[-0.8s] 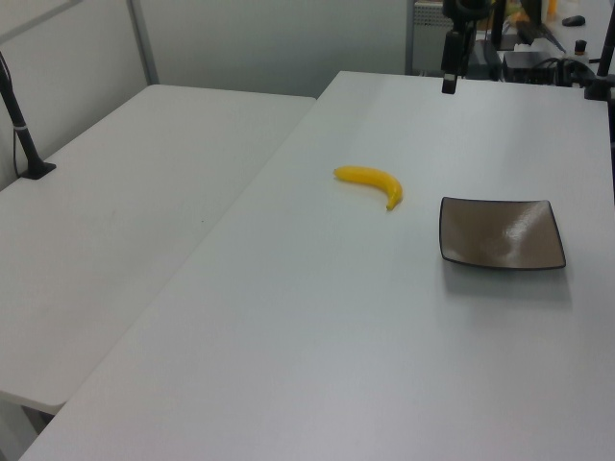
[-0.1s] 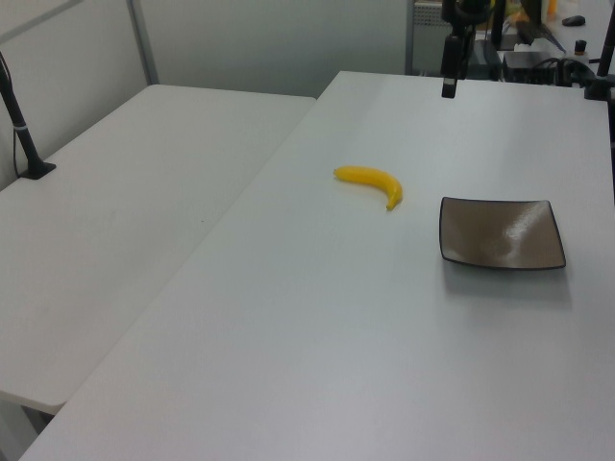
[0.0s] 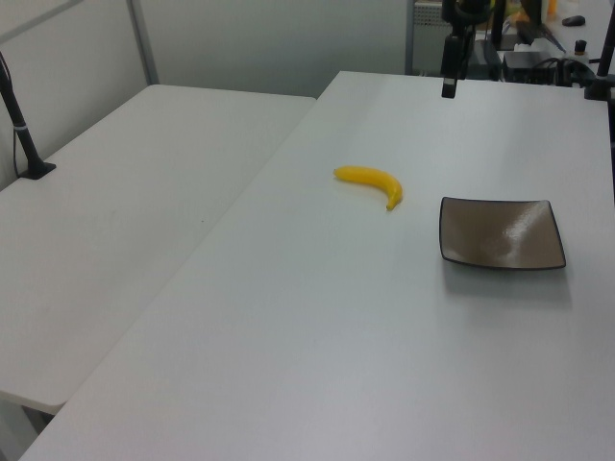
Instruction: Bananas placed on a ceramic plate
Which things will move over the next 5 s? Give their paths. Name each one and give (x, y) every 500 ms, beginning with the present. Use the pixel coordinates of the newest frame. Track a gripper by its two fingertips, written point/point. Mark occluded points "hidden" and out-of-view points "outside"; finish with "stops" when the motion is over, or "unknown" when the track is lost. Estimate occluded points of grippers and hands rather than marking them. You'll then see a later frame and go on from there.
yellow banana: (374, 181) (374, 181) (374, 181) (374, 181) (374, 181) (374, 181) (374, 181) (373, 181) (376, 171) (407, 151) (465, 167)
gripper: (458, 80)/(448, 97) (451, 76)/(440, 93) (430, 58)/(410, 71) (406, 92)/(379, 104) (390, 129)/(364, 143) (388, 154)/(363, 170) (388, 166)/(365, 182) (385, 176)/(371, 186) (382, 175)/(374, 181) (417, 148)/(408, 155) (479, 160)/(472, 169)

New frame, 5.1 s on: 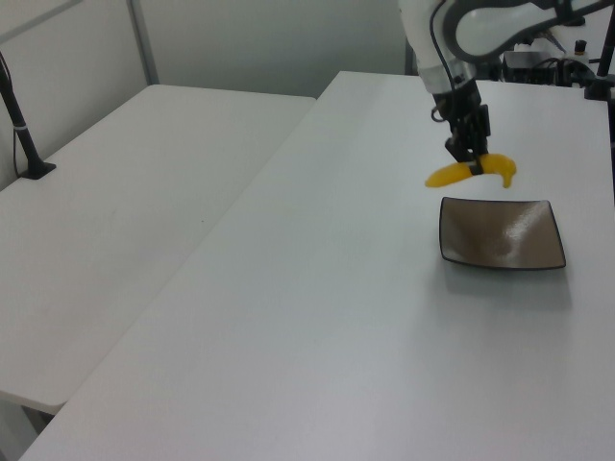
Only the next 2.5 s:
yellow banana: (475, 170) (496, 194) (495, 230) stops
gripper: (485, 165)/(479, 174) (506, 187)/(500, 197) (507, 173)/(494, 198) (484, 114)/(469, 139) (472, 80)/(456, 97) (454, 78)/(442, 94)

